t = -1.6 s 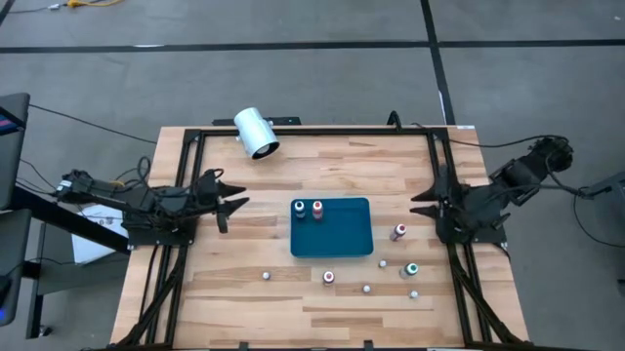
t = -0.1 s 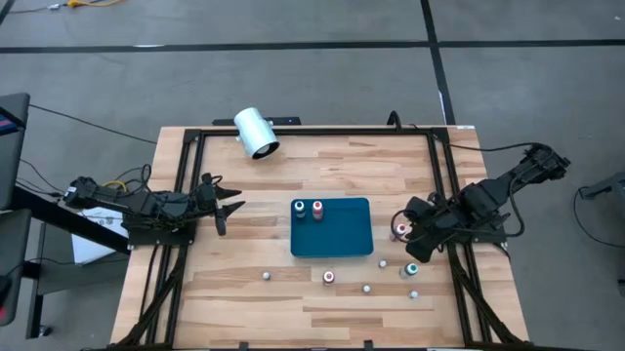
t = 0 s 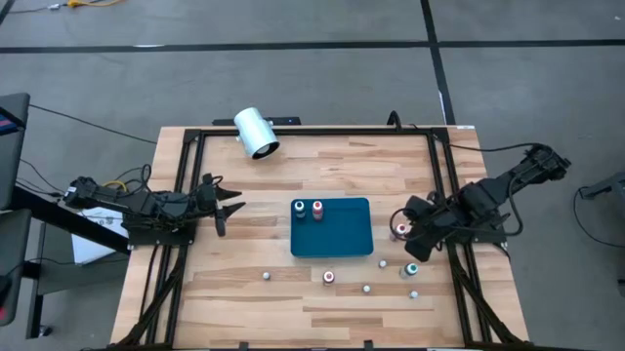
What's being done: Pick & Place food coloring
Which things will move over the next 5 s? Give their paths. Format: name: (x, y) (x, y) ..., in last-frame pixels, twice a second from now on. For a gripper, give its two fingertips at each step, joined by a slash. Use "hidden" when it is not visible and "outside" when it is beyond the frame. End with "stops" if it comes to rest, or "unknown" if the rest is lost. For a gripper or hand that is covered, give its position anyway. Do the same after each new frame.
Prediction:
robot's left gripper: (243, 194)/(246, 203) (246, 207)/(247, 216) stops

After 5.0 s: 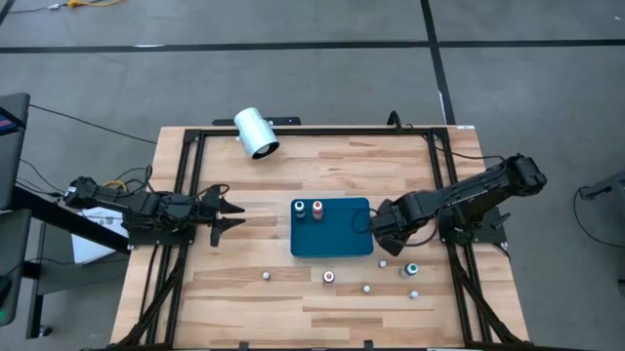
purple food coloring bottle: hidden hidden hidden (365, 218) (355, 210) (342, 199) (345, 204) hidden hidden hidden hidden
robot's right gripper: (400, 232)/(404, 226) (400, 228)/(405, 222) (394, 223)/(399, 218) (386, 223)/(390, 217) (359, 209)/(363, 203) (353, 200)/(357, 195) (353, 203)/(356, 197) (342, 206)/(344, 198) (341, 203)/(343, 196) (339, 211)/(340, 204) (337, 213)/(339, 206)

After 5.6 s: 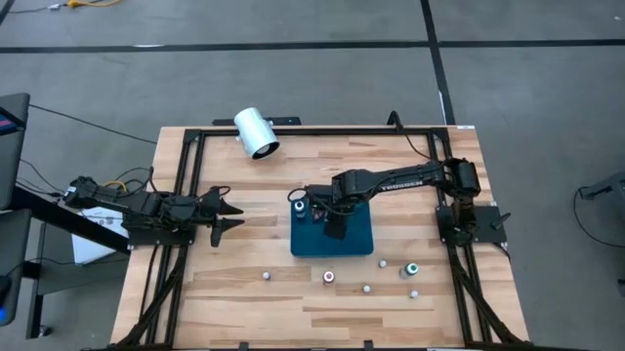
robot's right gripper: (335, 215)/(336, 208) (334, 214)/(337, 204) (335, 212)/(338, 203) (346, 212)/(347, 204) (348, 208)/(349, 200) (365, 222)/(368, 214) (383, 244)/(385, 235) (411, 260)/(413, 251) (426, 273)/(427, 264) (425, 271)/(426, 262) (422, 278)/(423, 264)

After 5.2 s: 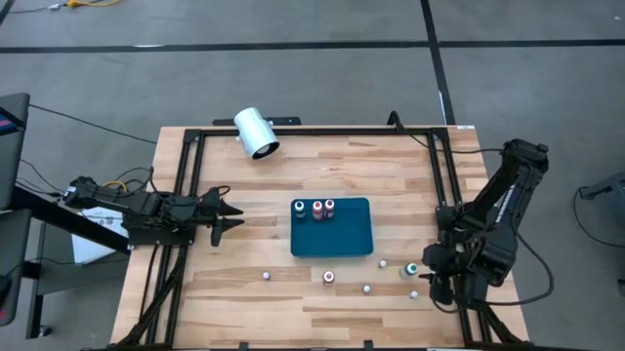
green food coloring bottle: (408, 270) (408, 270) (408, 270) (409, 269) (409, 266) (404, 262) (389, 247) (369, 225) (366, 221) (349, 218) (344, 213)
robot's left gripper: (244, 213)/(245, 221) (244, 213)/(245, 221) (244, 213)/(245, 221) (243, 213)/(244, 221) (243, 208)/(245, 216) (247, 218)/(245, 228) (247, 219)/(245, 229) (246, 222)/(244, 232) stops
robot's right gripper: (421, 275)/(423, 261) (413, 274)/(415, 260) (410, 271)/(412, 257) (412, 269)/(413, 261) (409, 266)/(411, 259) (405, 265)/(406, 258) (389, 248)/(391, 241) (374, 224)/(376, 218) (370, 220)/(372, 214) (350, 218)/(352, 212) (344, 211)/(345, 205)

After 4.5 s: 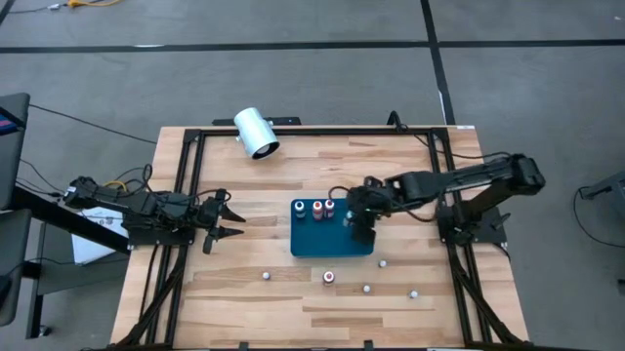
green food coloring bottle: (349, 218) (344, 213) hidden hidden (342, 207) stops
robot's left gripper: (246, 222)/(244, 232) (246, 224)/(244, 234) (246, 224)/(244, 234) (246, 225)/(243, 235) (245, 227)/(242, 237) (245, 228)/(242, 238) (245, 227)/(242, 237) (246, 224)/(242, 233) (243, 219)/(239, 228) (254, 222)/(249, 233) (273, 237)/(268, 247)
robot's right gripper: (350, 218)/(352, 212) (344, 211)/(345, 205) (339, 208)/(340, 202) (339, 209)/(341, 200) (342, 206)/(344, 198) (352, 199)/(353, 193) (367, 191)/(368, 185) (371, 209)/(372, 203) (387, 210)/(389, 204) (399, 212)/(400, 207) (396, 218)/(397, 213)

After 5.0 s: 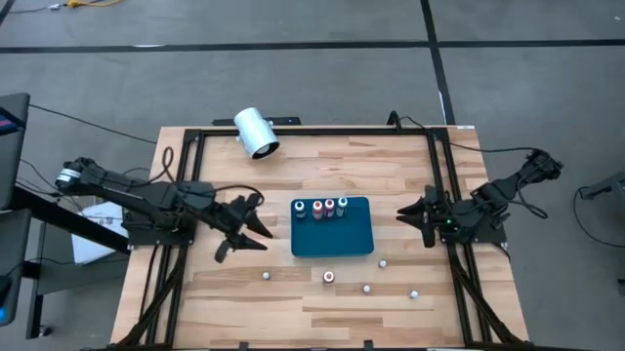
robot's left gripper: (273, 237)/(268, 247) (290, 254)/(284, 264) (304, 267)/(300, 277) (317, 275)/(315, 284) (320, 275)/(316, 284) (323, 269)/(319, 279) (323, 269)/(319, 279) (325, 264)/(322, 274) (327, 261)/(325, 272) (332, 266)/(331, 277) (330, 267)/(331, 278)

